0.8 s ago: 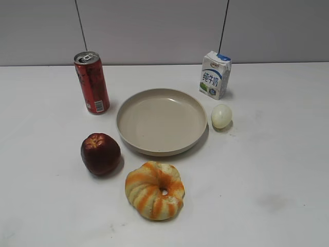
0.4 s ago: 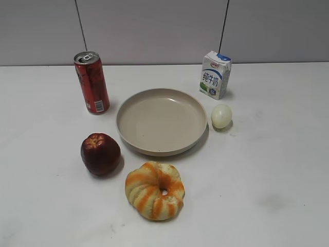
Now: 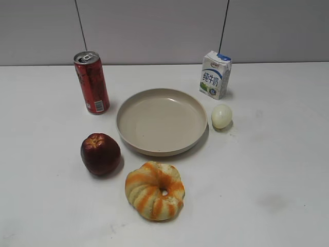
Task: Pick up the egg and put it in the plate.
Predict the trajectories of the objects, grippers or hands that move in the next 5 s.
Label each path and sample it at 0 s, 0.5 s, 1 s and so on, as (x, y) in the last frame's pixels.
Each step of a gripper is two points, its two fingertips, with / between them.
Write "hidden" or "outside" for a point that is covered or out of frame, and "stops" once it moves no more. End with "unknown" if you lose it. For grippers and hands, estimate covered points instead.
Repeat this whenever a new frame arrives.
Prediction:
white egg: (222, 116) (222, 116) (222, 116) (222, 116) (222, 115) (223, 114) (224, 112) (212, 113) (186, 118) (170, 126) (170, 131)
robot's right gripper: outside outside outside (311, 49)/outside (222, 92)/(253, 95) (210, 109)/(236, 112) (214, 119)/(232, 120) (206, 93)/(226, 94) (158, 107)/(178, 106) (158, 130)/(178, 127) (163, 105)/(190, 100)

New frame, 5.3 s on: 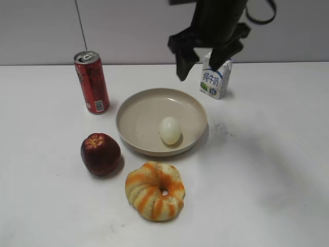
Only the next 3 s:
robot's right gripper: (195, 60)/(227, 54) (322, 96)/outside (257, 115)/outside outside stops

